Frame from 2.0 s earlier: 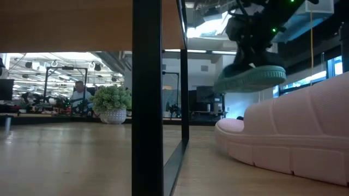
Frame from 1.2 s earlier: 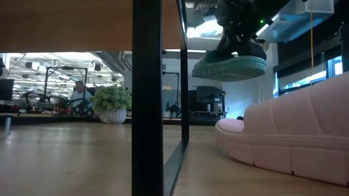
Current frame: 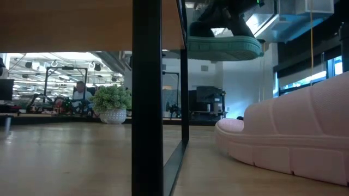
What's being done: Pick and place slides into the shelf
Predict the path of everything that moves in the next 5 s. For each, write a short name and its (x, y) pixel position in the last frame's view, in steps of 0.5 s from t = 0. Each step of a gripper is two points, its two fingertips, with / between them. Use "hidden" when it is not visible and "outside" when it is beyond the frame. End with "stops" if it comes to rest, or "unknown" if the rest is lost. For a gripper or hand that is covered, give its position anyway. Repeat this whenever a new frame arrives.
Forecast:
teal slide sandal: (212, 44) (208, 42) (206, 41) (205, 41) (204, 42) (194, 39) (181, 42) (147, 68) (86, 87) (34, 98) (30, 100)
wooden shelf with black metal frame: (106, 68) (106, 68) (106, 68) (106, 68) (106, 68) (106, 68) (106, 68) (106, 68) (106, 68) (95, 73) (95, 73)
robot's left gripper: (167, 56)/(172, 37) (168, 52)/(173, 32) (168, 51)/(170, 41) (168, 48)/(169, 45) (168, 48)/(169, 45) (168, 48)/(168, 45) (157, 47)/(157, 45) (139, 67)/(140, 64) (111, 74)/(111, 71) (93, 79)/(93, 77) (87, 88)/(87, 85)
robot's right gripper: (195, 28)/(195, 27) (190, 21)/(190, 20) (190, 22)/(190, 21) (190, 22)/(190, 21) (190, 23)/(190, 20) (195, 29)/(193, 22) (205, 45)/(203, 39) stops

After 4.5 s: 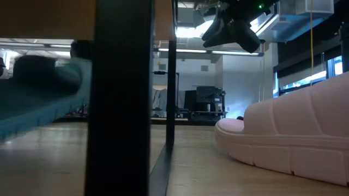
teal slide sandal: (34, 98) (30, 100) (26, 102) (23, 103) (23, 106) (23, 108) (23, 114) (23, 114) (23, 114) (18, 115) (11, 117)
robot's left gripper: (93, 79)/(93, 77) (87, 88)/(87, 85) (56, 104)/(56, 102) (51, 105)/(51, 100) (53, 110)/(53, 106) (54, 114)/(54, 103) (78, 117)/(79, 112) (85, 115)/(88, 110) (82, 115)/(85, 114) (72, 117)/(71, 116) (57, 118)/(54, 116)

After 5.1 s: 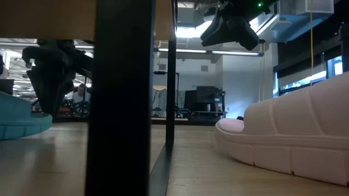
teal slide sandal: (10, 118) (4, 122) stops
robot's left gripper: (55, 118)/(51, 116) (34, 118)/(29, 115) (69, 101)/(66, 98) (128, 62)/(120, 48) (160, 49)/(154, 38) (172, 36)/(165, 27) (168, 41)/(162, 34) (170, 46)/(166, 40) (169, 52)/(165, 46) (167, 56)/(163, 51) (166, 60)/(162, 54)
robot's right gripper: (203, 44)/(202, 39) (203, 44)/(202, 39) (201, 42)/(201, 36) (203, 42)/(203, 39) (229, 53)/(228, 51) (254, 81)/(252, 78) (263, 77)/(262, 75) (301, 83)/(301, 85) (331, 85)/(324, 85) (333, 99)/(328, 94) (342, 110)/(336, 105)

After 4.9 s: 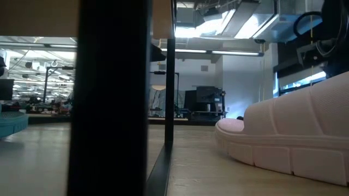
robot's left gripper: (166, 60)/(162, 54) (166, 60)/(162, 55) (166, 60)/(162, 55) (166, 60)/(161, 55) (166, 60)/(161, 55) (166, 60)/(161, 55) (166, 60)/(161, 55) (166, 60)/(161, 55) (166, 60)/(161, 55) (166, 60)/(162, 54) (166, 58)/(165, 44)
robot's right gripper: (342, 107)/(336, 102) (344, 121)/(338, 115) (337, 119)/(332, 113) (328, 109)/(324, 103) (323, 109)/(320, 102) (321, 109)/(318, 103) (319, 110)/(317, 104) (316, 115)/(315, 109) (316, 111)/(316, 111) (316, 111)/(316, 111) (258, 65)/(258, 65)

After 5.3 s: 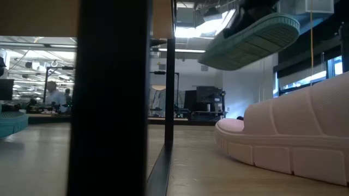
teal slide sandal: (249, 42) (239, 40) (230, 39) (221, 40) (219, 39) (218, 38) (204, 46) (169, 65) (124, 90) hidden hidden
wooden shelf with black metal frame: (91, 76) (91, 76) (91, 76) (91, 76) (91, 76) (91, 76) (91, 76) (91, 76) (77, 84) (74, 86) (74, 86)
robot's left gripper: (167, 43)/(167, 24) (166, 48)/(169, 31) (167, 52)/(171, 35) (170, 64)/(174, 48) (173, 59)/(175, 46) (175, 52)/(175, 49) (171, 50)/(172, 47) (152, 66)/(152, 63) (126, 78)/(127, 75) (104, 84)/(104, 81) (95, 85)/(95, 82)
robot's right gripper: (228, 37)/(227, 37) (218, 29)/(218, 29) (200, 26)/(199, 25) (199, 25)/(198, 24) (198, 25)/(198, 24) (197, 25)/(197, 24) (201, 30)/(199, 21) (214, 42)/(212, 33) (218, 46)/(216, 37) (217, 46)/(216, 38) (216, 50)/(214, 43)

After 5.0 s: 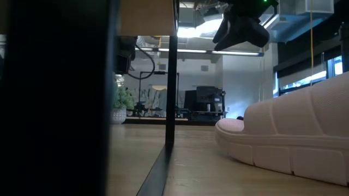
robot's left gripper: (95, 85)/(95, 82) (82, 95)/(81, 91) (83, 107)/(82, 101) (85, 113)/(84, 106) (91, 121)/(90, 107) (119, 128)/(120, 121) (111, 132)/(110, 128) (110, 134)/(107, 131) (105, 135)/(100, 133) (96, 137)/(89, 135) (85, 138)/(74, 134)

